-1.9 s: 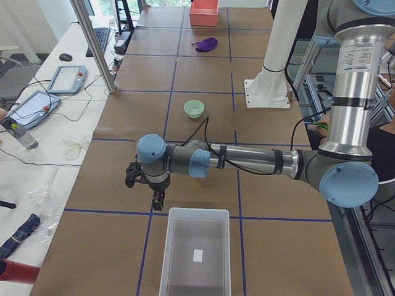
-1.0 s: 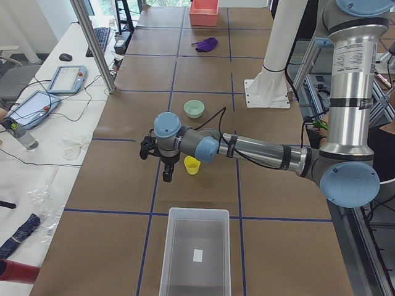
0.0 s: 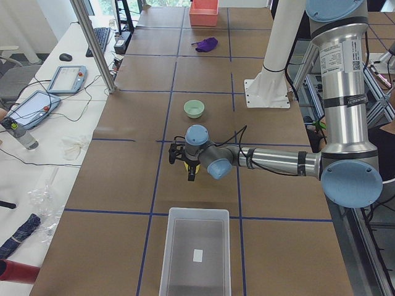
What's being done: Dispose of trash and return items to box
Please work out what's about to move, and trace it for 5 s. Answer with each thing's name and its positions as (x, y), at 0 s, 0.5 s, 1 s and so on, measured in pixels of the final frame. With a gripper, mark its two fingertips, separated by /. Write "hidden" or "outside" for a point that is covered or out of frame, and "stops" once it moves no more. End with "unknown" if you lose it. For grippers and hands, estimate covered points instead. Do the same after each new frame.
yellow cup: (192, 165) (192, 165) (189, 162) (184, 156) (177, 150) (160, 147) (155, 155) (150, 164) (148, 177) (160, 196) (172, 216)
purple cloth: (206, 44) (206, 44) (206, 44) (206, 44) (206, 44) (206, 44) (206, 44) (206, 44) (206, 44) (206, 40) (206, 36)
robot's left gripper: (191, 178)/(192, 161) (191, 179)/(193, 163) (191, 173)/(192, 169) (189, 161)/(190, 160) (175, 155)/(175, 154) (156, 153)/(156, 152) (149, 163)/(149, 162) (145, 170)/(146, 169) (142, 184)/(142, 183) (140, 208)/(140, 208) (156, 233)/(156, 232)
robot's right gripper: (192, 3)/outside (192, 3)/outside (192, 2)/outside (191, 2)/outside (191, 8)/(192, 4) (195, 20)/(196, 16) (204, 32)/(204, 29) (210, 43)/(210, 38) (213, 45)/(212, 41) (212, 43)/(212, 43) (210, 37)/(210, 36)

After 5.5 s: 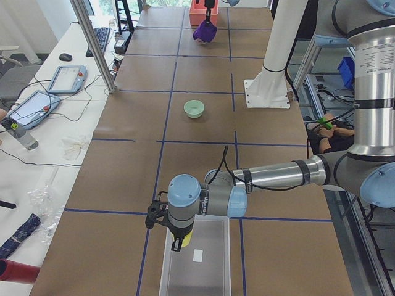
yellow cup: (183, 236) (190, 232) (196, 230) stops
purple cloth: (206, 31) (202, 20) (199, 10) (198, 7) (198, 5) (197, 2) (198, 3) (201, 7) (204, 11) stops
robot's left gripper: (179, 242)/(179, 241) (189, 231)/(189, 230) (194, 236)/(194, 235) (194, 241)/(196, 234) (188, 240)/(195, 219) (176, 224)/(184, 203) (162, 192)/(169, 172) (164, 158)/(169, 140) (179, 140)/(181, 123) (188, 121)/(188, 105) (194, 115)/(193, 102)
robot's right gripper: (208, 27)/(208, 27) (205, 14)/(205, 13) (202, 5)/(201, 4) (201, 1)/(201, 1) outside outside outside outside outside outside outside

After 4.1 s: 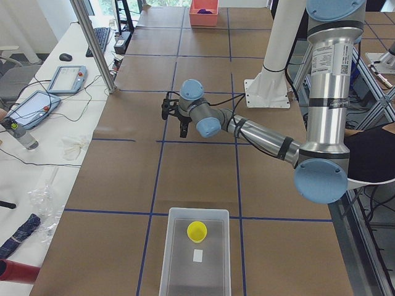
light green bowl: hidden hidden hidden (193, 108) (192, 104) (190, 101) (186, 101) (176, 116) (166, 131) (159, 165) (163, 213)
robot's left gripper: (182, 135)/(184, 119) (190, 117)/(189, 102) (195, 117)/(193, 104) (196, 122)/(194, 111) (195, 120)/(194, 116) (195, 114)/(195, 114) (188, 106)/(188, 106) (177, 112)/(177, 111) (164, 131)/(164, 130) (153, 172)/(153, 171) (155, 233)/(156, 233)
robot's right gripper: outside outside outside (198, 1)/outside (198, 1)/outside (198, 1)/outside (198, 2)/outside (197, 4)/outside stops

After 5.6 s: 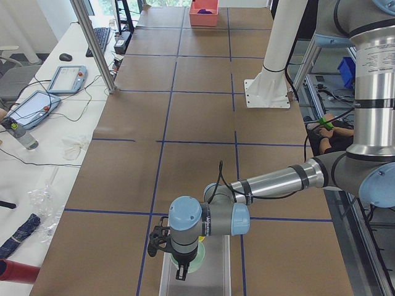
light green bowl: (188, 256) (193, 277) stops
robot's left gripper: (184, 270)/(184, 270) (185, 280)/(187, 270) (172, 275)/(179, 249) (164, 241)/(169, 216) (165, 212)/(169, 190) (168, 212)/(172, 190) stops

